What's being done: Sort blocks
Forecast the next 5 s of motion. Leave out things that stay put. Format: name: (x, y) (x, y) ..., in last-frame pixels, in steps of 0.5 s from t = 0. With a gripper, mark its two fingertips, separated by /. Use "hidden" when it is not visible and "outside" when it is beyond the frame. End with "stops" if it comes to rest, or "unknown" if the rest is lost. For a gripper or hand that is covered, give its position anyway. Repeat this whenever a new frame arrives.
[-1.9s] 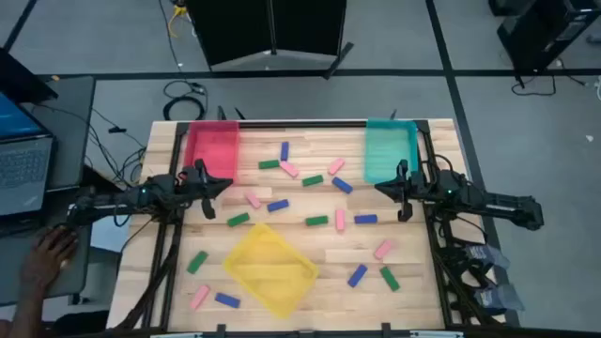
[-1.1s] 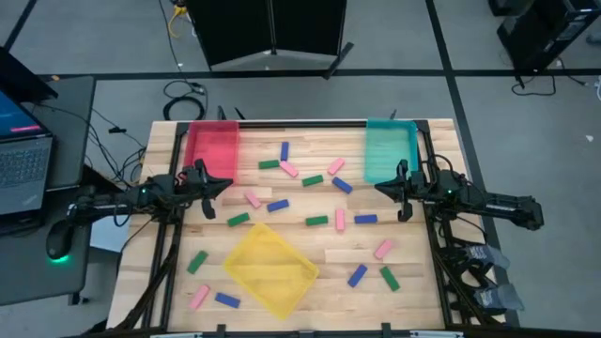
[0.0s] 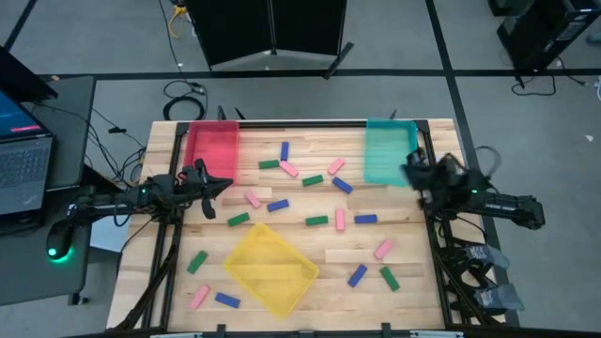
blue block: (365, 219) (365, 219) (365, 219) (365, 219) (365, 219) (365, 219) hidden hidden hidden (331, 237) (295, 268)
robot's left gripper: (233, 182)/(233, 182) (218, 166)/(218, 166) (231, 170)/(231, 171) (246, 169)/(246, 169) (269, 170)/(269, 171) (270, 163)/(273, 170) (270, 162)/(273, 169) (271, 163)/(273, 170) (271, 164)/(273, 171) (269, 166)/(272, 172) (260, 165)/(264, 169)
robot's right gripper: (404, 165)/(404, 163) (372, 178)/(371, 177) (354, 209)/(353, 208) (354, 215)/(354, 214) (363, 220)/(363, 218) (367, 225)/(368, 217) (363, 228)/(364, 212) (363, 226)/(363, 214) (361, 225)/(361, 219) (325, 243)/(324, 236) (292, 269)/(288, 260)

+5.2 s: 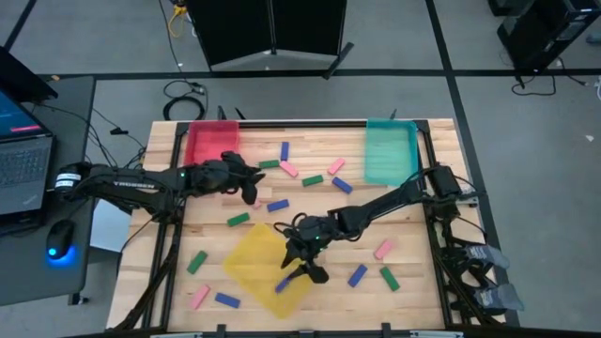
blue block: (284, 284) (282, 296) stops
pink block: (253, 199) (253, 199) hidden hidden hidden hidden hidden hidden hidden (206, 161) (206, 161)
robot's left gripper: (262, 170)/(266, 175) (256, 186)/(258, 194) (252, 192)/(249, 205) (255, 188)/(251, 201) (255, 192)/(251, 204) (253, 195)/(251, 199) (271, 170)/(271, 175) (224, 141)/(228, 145) (205, 151)/(216, 157) (234, 144)/(244, 154) (243, 168)/(247, 179)
robot's right gripper: (288, 279)/(281, 269) (299, 252)/(291, 238) (324, 220)/(320, 206) (338, 217)/(335, 204) (339, 217)/(336, 204) (339, 216)/(336, 204) (346, 219)/(342, 205) (338, 214)/(337, 201) (318, 225)/(318, 211) stops

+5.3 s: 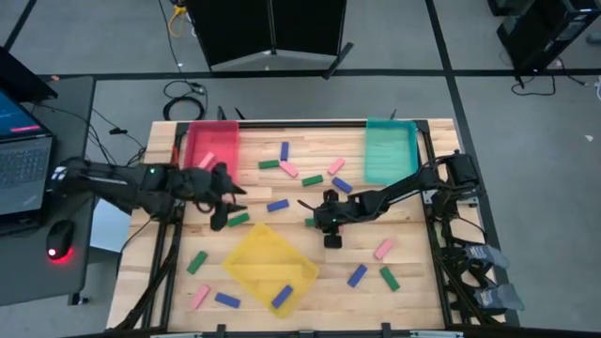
green block: (316, 223) hidden hidden hidden (401, 155) hidden hidden hidden hidden hidden hidden
robot's left gripper: (247, 195)/(248, 209) (245, 232)/(245, 244) (235, 265)/(235, 275) (225, 288)/(225, 299) (229, 280)/(229, 292) (214, 307)/(214, 316) (211, 286)/(212, 291) (224, 275)/(224, 281) (223, 283)/(224, 291) (228, 293)/(228, 309) (225, 296)/(225, 307)
robot's right gripper: (318, 225)/(318, 219) (329, 186)/(331, 179) (393, 142)/(399, 138) (386, 139)/(406, 130) (372, 140)/(389, 129) (366, 141)/(381, 130) (363, 144)/(377, 132) stops

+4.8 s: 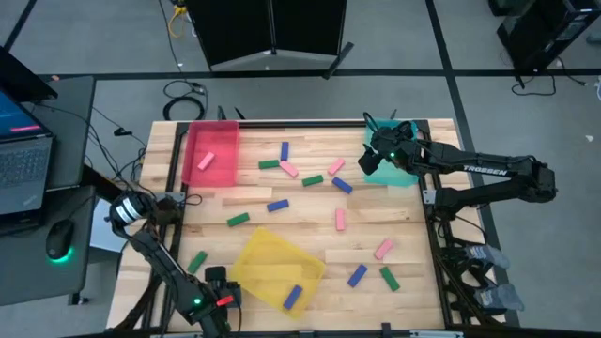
blue block: hidden hidden (248, 273) (273, 246) hidden (260, 255) stops
pink block: (340, 220) (340, 220) (340, 220) (340, 220) (340, 220) (340, 220) hidden hidden hidden (265, 179) (245, 168)
robot's left gripper: (226, 293)/(226, 310) (222, 298)/(222, 305) (246, 269)/(248, 277) (271, 242)/(273, 249) (262, 228)/(269, 247) (234, 201)/(245, 218) (228, 192)/(239, 208) (228, 190)/(239, 207) (228, 190)/(239, 207) (221, 178)/(234, 194) (211, 165)/(223, 180)
robot's right gripper: (363, 145)/(376, 134) (363, 145)/(376, 135) (362, 144)/(374, 134) (356, 148)/(368, 137) (343, 178)/(351, 166) (337, 212)/(347, 201) (336, 220)/(349, 210) (337, 220)/(349, 212) (340, 220)/(343, 218) (284, 192)/(285, 189) (229, 170)/(231, 166)

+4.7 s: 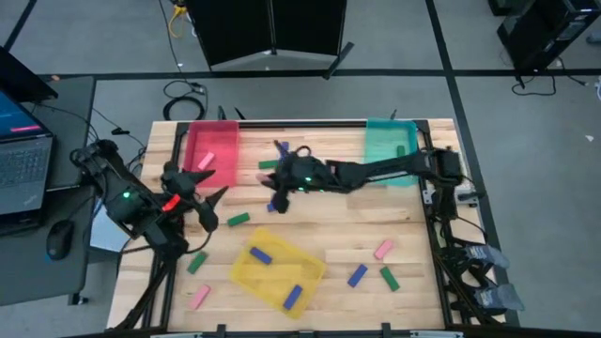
pink block: (265, 179) (231, 161) (222, 151) (214, 168) (211, 173) (210, 173) (210, 173) (210, 173) (210, 173) (210, 173) hidden
green block: (239, 220) (239, 220) (239, 220) (239, 220) (239, 220) (239, 220) (239, 220) hidden hidden hidden (283, 179)
robot's left gripper: (216, 171)/(229, 186) (210, 164)/(223, 179) (210, 163)/(223, 179) (211, 165)/(223, 180) (217, 177)/(228, 193) (230, 199)/(239, 211) (233, 208)/(239, 219) (234, 213)/(239, 224) (234, 217)/(239, 228) (236, 220)/(238, 225) (255, 195)/(258, 200)
robot's right gripper: (260, 183)/(262, 179) (217, 161)/(219, 158) (218, 150)/(221, 148) (208, 159)/(215, 148) (221, 155)/(227, 143) (304, 162)/(309, 151) (340, 170)/(344, 157) (340, 174)/(344, 160) (341, 173)/(344, 160) (341, 172)/(345, 160) (360, 184)/(363, 168)

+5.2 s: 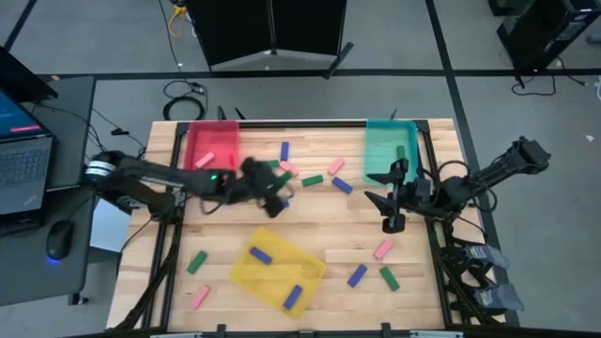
green block: (283, 179) (353, 154) (380, 147) (381, 169) (382, 169) (382, 169) (382, 169) hidden hidden hidden (379, 169)
blue block: (342, 185) (342, 185) (342, 185) (342, 185) (342, 185) (342, 185) (342, 185) hidden hidden hidden (293, 239)
robot's left gripper: (281, 179)/(285, 184) (351, 154)/(354, 158) (378, 149)/(382, 152) (380, 149)/(389, 160) (362, 131)/(366, 139) (281, 143)/(284, 152) (247, 157)/(250, 165) (237, 162)/(241, 170) (237, 163)/(241, 172) (240, 170)/(244, 178) (246, 178)/(251, 186)
robot's right gripper: (365, 192)/(367, 175) (384, 199)/(385, 180) (384, 199)/(385, 181) (384, 200)/(384, 181) (381, 201)/(383, 183) (336, 188)/(343, 176) (330, 191)/(337, 179) (337, 189)/(345, 177) (337, 190)/(342, 183) (325, 189)/(328, 184) (290, 246)/(289, 238)

